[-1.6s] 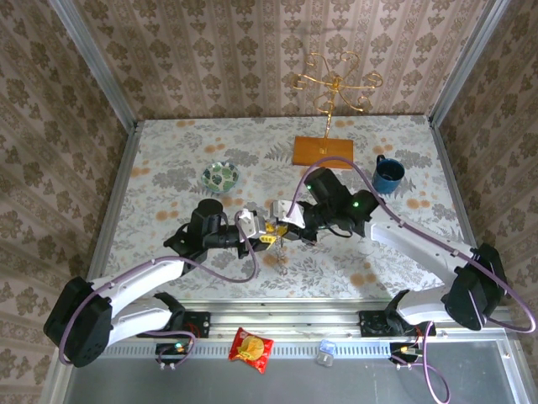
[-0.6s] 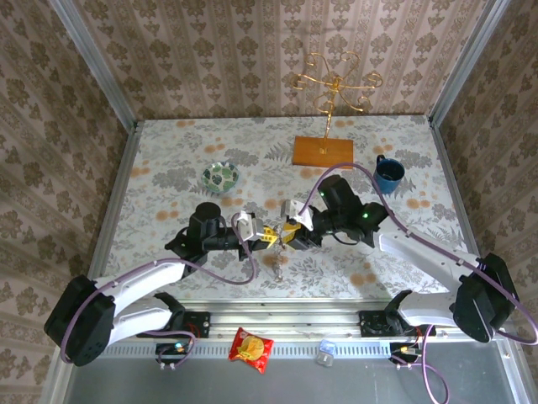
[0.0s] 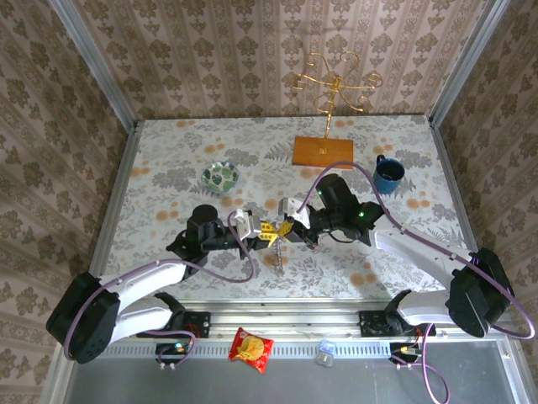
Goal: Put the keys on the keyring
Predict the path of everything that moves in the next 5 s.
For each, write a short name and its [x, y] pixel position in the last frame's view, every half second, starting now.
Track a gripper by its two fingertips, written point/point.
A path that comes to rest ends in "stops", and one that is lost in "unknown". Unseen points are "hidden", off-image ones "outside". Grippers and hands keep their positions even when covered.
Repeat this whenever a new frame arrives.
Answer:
metal oval keyring plate: [278, 250] [276, 250] [275, 249] [277, 246] [278, 246] [284, 241] [260, 239] [254, 247] [270, 253] [280, 254] [280, 254]
robot's left gripper: [276, 232]/[277, 235] [275, 230]/[276, 237] [276, 236]/[276, 236] [277, 233]/[277, 233] [277, 232]/[277, 232] [273, 222]/[277, 239] [199, 184]/[230, 196] [179, 195]/[210, 195] [180, 197]/[211, 197] [184, 201]/[213, 199] [206, 205]/[230, 205]
robot's right gripper: [279, 234]/[279, 234] [279, 234]/[279, 234] [285, 242]/[285, 231] [279, 244]/[281, 233] [282, 234]/[282, 233] [287, 228]/[287, 227] [265, 221]/[265, 220] [276, 240]/[276, 239] [306, 243]/[307, 242] [305, 236]/[310, 223] [299, 238]/[309, 236]

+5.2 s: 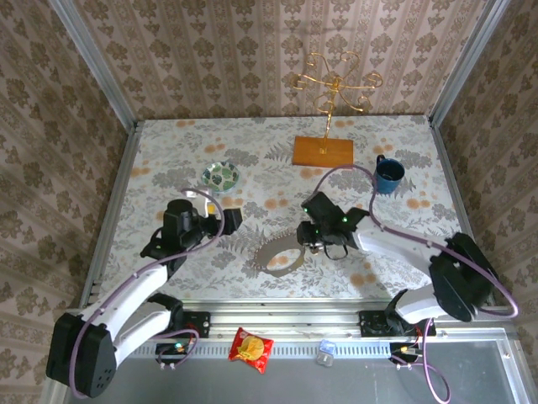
metal oval keyring plate: [280, 254] [280, 254] [280, 254] [280, 251] [282, 244] [289, 241] [284, 237] [278, 237] [277, 242] [277, 247] [277, 248]
key with black head: [314, 247] [314, 247] [314, 247] [309, 245] [297, 239] [284, 229] [275, 224] hidden hidden hidden hidden
robot's left gripper: [214, 207]/[239, 210] [225, 210]/[250, 215] [225, 210]/[250, 215] [224, 210]/[250, 215] [221, 208]/[247, 214] [213, 194]/[240, 206] [251, 207]/[259, 222] [270, 224]/[271, 234] [274, 233]/[274, 234] [273, 237]/[273, 237] [275, 237]/[275, 238]
robot's right gripper: [302, 236]/[311, 236] [306, 236]/[313, 240] [305, 239]/[309, 241] [306, 240]/[308, 241] [303, 233]/[303, 234] [293, 216]/[293, 216] [282, 223]/[282, 222] [278, 230]/[278, 229] [275, 233]/[275, 233] [287, 236]/[290, 224] [279, 242]/[280, 235]

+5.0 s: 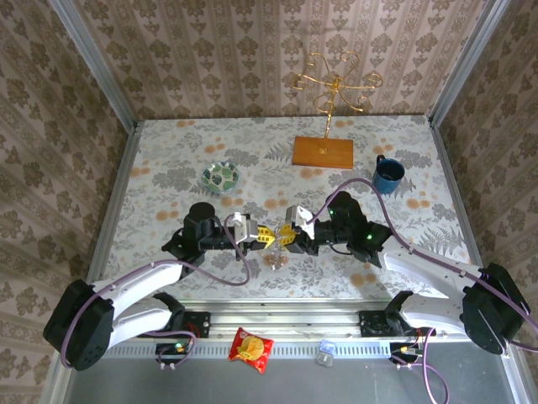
metal oval keyring plate: [277, 248] [276, 248] [276, 249] [277, 250] [278, 248] [266, 241] [227, 225] [179, 223] [164, 227] [180, 229] [206, 223]
robot's left gripper: [275, 237]/[275, 238] [275, 236]/[275, 237] [273, 232]/[274, 239] [274, 238]/[274, 238] [275, 238]/[275, 239] [267, 223]/[267, 224] [227, 206]/[227, 206] [165, 209]/[166, 209] [150, 217]/[151, 217] [165, 215]/[165, 215] [200, 210]/[200, 210]
robot's right gripper: [279, 242]/[280, 235] [277, 237]/[277, 236] [277, 237]/[277, 236] [277, 242]/[277, 234] [288, 241]/[290, 230] [287, 235]/[290, 224] [270, 245]/[272, 237] [221, 250]/[226, 240] [203, 237]/[210, 228] [221, 234]/[221, 234] [279, 250]/[279, 250]

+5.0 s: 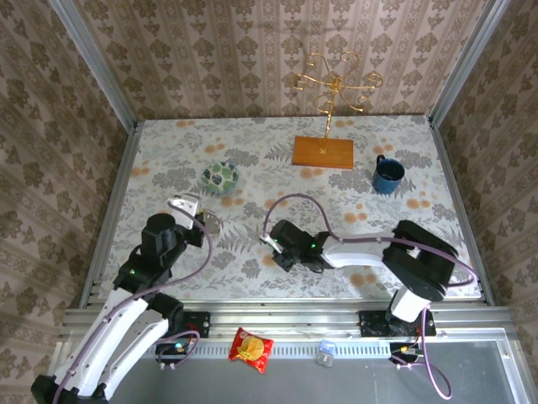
metal oval keyring plate: [206, 223] [236, 232] [253, 238] [250, 230] [239, 231] stops
robot's left gripper: [199, 209]/[200, 210] [239, 219]/[239, 219] [254, 226]/[255, 226] [239, 215]/[239, 216] [231, 216]/[231, 216] stops
robot's right gripper: [278, 250]/[278, 250] [299, 255]/[302, 252] [307, 247]/[318, 245] [280, 247]/[290, 247] [280, 253]/[288, 253] [283, 252]/[288, 252] [283, 251]/[290, 250] [280, 248]/[289, 246] stops

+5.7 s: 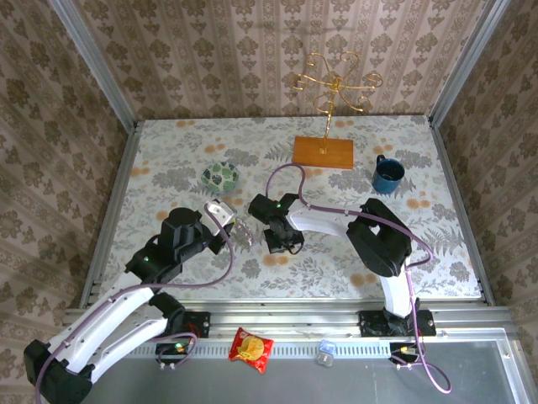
metal oval keyring plate: [241, 231] [247, 236] [257, 240] [263, 240] [268, 242] stops
robot's left gripper: [232, 217]/[232, 217] [239, 221]/[239, 222] [252, 224]/[252, 225] [261, 228]/[261, 228] [264, 228]/[264, 228] stops
robot's right gripper: [284, 247]/[285, 247] [288, 228]/[289, 228] [289, 217]/[290, 216] [283, 224]/[284, 223] [275, 226]/[275, 225] stops

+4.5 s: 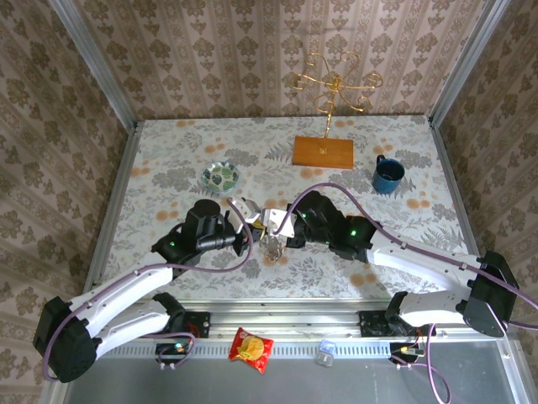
robot's left gripper: [266, 227]/[266, 227] [266, 227]/[266, 227] [266, 227]/[266, 228] [266, 227]/[266, 227] [266, 228]/[266, 229] [266, 228]/[266, 229] [266, 228]/[266, 228] [267, 224]/[267, 224] [269, 222]/[269, 222] [272, 232]/[272, 233] [274, 234]/[274, 234]
robot's right gripper: [272, 223]/[273, 223] [273, 222]/[273, 222] [273, 223]/[273, 222] [272, 224]/[272, 223] [272, 226]/[272, 225] [272, 227]/[272, 226] [272, 227]/[272, 227] [272, 228]/[272, 227] [283, 234]/[285, 223] [279, 234]/[280, 224] [276, 235]/[277, 232]

